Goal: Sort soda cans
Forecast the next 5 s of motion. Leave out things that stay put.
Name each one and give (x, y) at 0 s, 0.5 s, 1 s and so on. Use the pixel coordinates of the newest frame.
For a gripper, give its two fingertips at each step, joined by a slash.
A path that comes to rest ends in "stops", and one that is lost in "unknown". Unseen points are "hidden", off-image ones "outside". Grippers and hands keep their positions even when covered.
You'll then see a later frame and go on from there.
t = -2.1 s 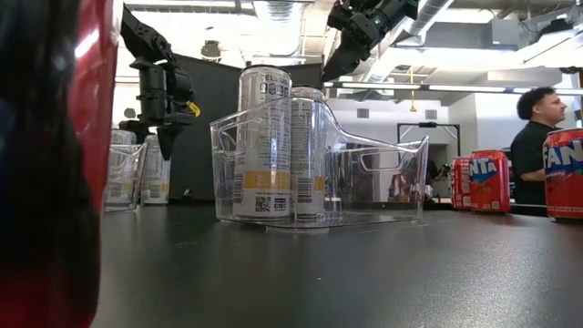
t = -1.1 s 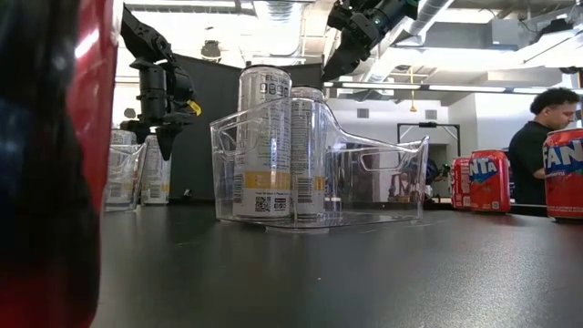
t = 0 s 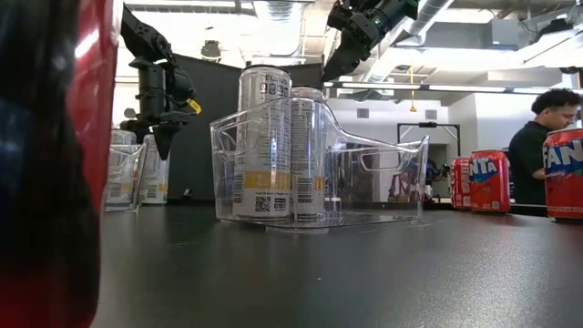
white and yellow Celsius can: (156, 169) (157, 167) (170, 157) (189, 139) (204, 125) (220, 107) (234, 95) (249, 84) (268, 75) (290, 75) (314, 70)
left gripper: (146, 160)/(164, 160) (150, 158)/(165, 157) (163, 149)/(177, 149) (182, 130)/(196, 129) (196, 117)/(208, 114) (210, 98)/(221, 95) (224, 88)/(235, 84) (238, 77)/(249, 72) (256, 68)/(267, 64) (276, 69)/(286, 63) (297, 62)/(305, 56)
right gripper: (321, 80)/(323, 82) (321, 80)/(323, 82) (321, 80)/(323, 82) (321, 78)/(323, 80) (332, 55)/(336, 57) (340, 46)/(343, 49) (340, 47)/(343, 50) (341, 48)/(343, 50) (341, 48)/(343, 50) (345, 51)/(348, 54) (354, 42)/(357, 45)

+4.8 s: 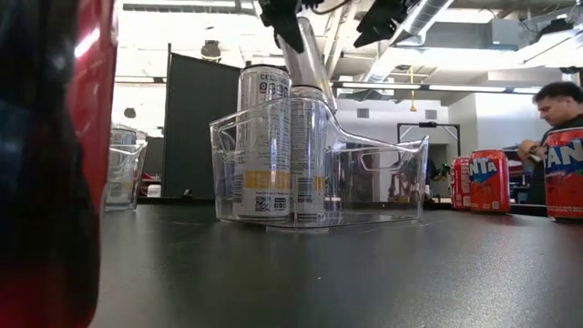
white and yellow Celsius can: (309, 67) (323, 76) (332, 90) (336, 111) (337, 130) (339, 135) (337, 156) (337, 159) (339, 159) (342, 157) (343, 158)
left gripper: (292, 59)/(302, 53) (307, 69)/(313, 63) (318, 85)/(323, 79) (322, 105)/(323, 102) (323, 122)/(321, 119) (325, 125)/(321, 123) (332, 143)/(326, 141) (334, 146)/(326, 144) (335, 146)/(327, 144) (338, 143)/(326, 140) (342, 138)/(323, 136)

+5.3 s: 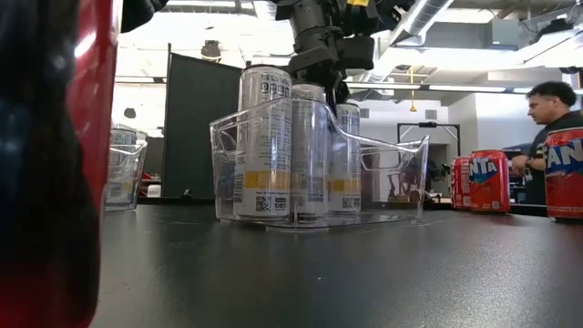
left gripper: (344, 135)/(319, 132) (341, 132)/(318, 129) (334, 113)/(315, 110) (317, 89)/(305, 86) (278, 77)/(275, 75) (229, 85)/(241, 86) (184, 101)/(204, 106) (146, 95)/(169, 102) (115, 79)/(145, 84) (102, 90)/(138, 98) (103, 102)/(145, 111)
right gripper: (357, 36)/(360, 37) (357, 36)/(360, 37) (357, 36)/(360, 37) (357, 35)/(360, 37) (356, 34)/(359, 36) (355, 32)/(358, 34) (355, 33)/(358, 35) (354, 33)/(357, 35) (347, 29)/(351, 32) (338, 25)/(342, 28) (334, 23)/(338, 26)

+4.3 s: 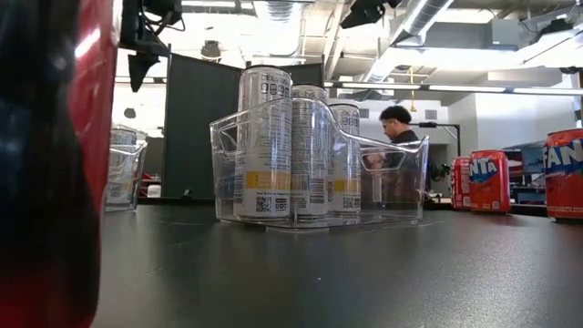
left gripper: (102, 86)/(135, 92) (103, 97)/(142, 106) (104, 109)/(149, 119) (104, 115)/(151, 127) (97, 121)/(141, 135) (108, 120)/(149, 132) (133, 113)/(169, 122) (158, 101)/(188, 106) (183, 88)/(207, 90) (187, 86)/(208, 88) (156, 102)/(181, 108)
right gripper: (340, 26)/(343, 28) (336, 24)/(339, 27) (332, 22)/(335, 26) (331, 21)/(334, 25) (332, 22)/(335, 26) (332, 22)/(335, 26) (333, 26)/(337, 30) (337, 35)/(340, 38) (341, 44)/(344, 47) (344, 50)/(346, 53) (344, 53)/(347, 55)

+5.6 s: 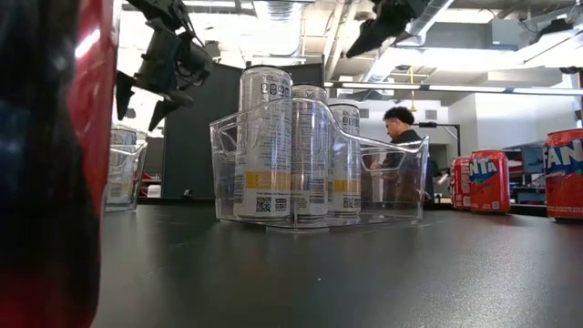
left gripper: (120, 120)/(149, 131) (115, 115)/(146, 123) (117, 118)/(148, 125) (120, 116)/(147, 123) (134, 98)/(159, 101) (153, 60)/(174, 60) (134, 77)/(162, 81) (142, 70)/(168, 73) (160, 59)/(180, 62) (155, 75)/(173, 79) (134, 91)/(153, 97)
right gripper: (345, 56)/(348, 57) (347, 70)/(351, 73) (345, 67)/(348, 69) (345, 67)/(348, 69) (349, 71)/(352, 73) (366, 85)/(369, 88) stops

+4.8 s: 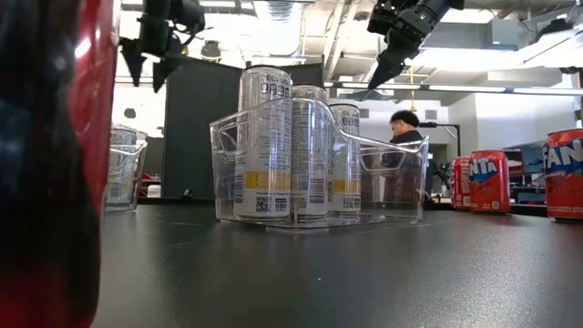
left gripper: (137, 87)/(156, 93) (129, 97)/(148, 104) (106, 109)/(123, 118) (125, 111)/(146, 116) (131, 113)/(155, 116) (120, 114)/(146, 117) (113, 115)/(138, 121) (108, 119)/(131, 128) (111, 118)/(133, 128) (115, 118)/(138, 128) (117, 118)/(144, 127)
right gripper: (367, 88)/(371, 90) (367, 88)/(371, 90) (367, 88)/(371, 90) (364, 85)/(378, 86) (363, 83)/(375, 84) (362, 83)/(365, 86) (356, 78)/(360, 81) (343, 67)/(346, 69) (345, 68)/(348, 71) stops

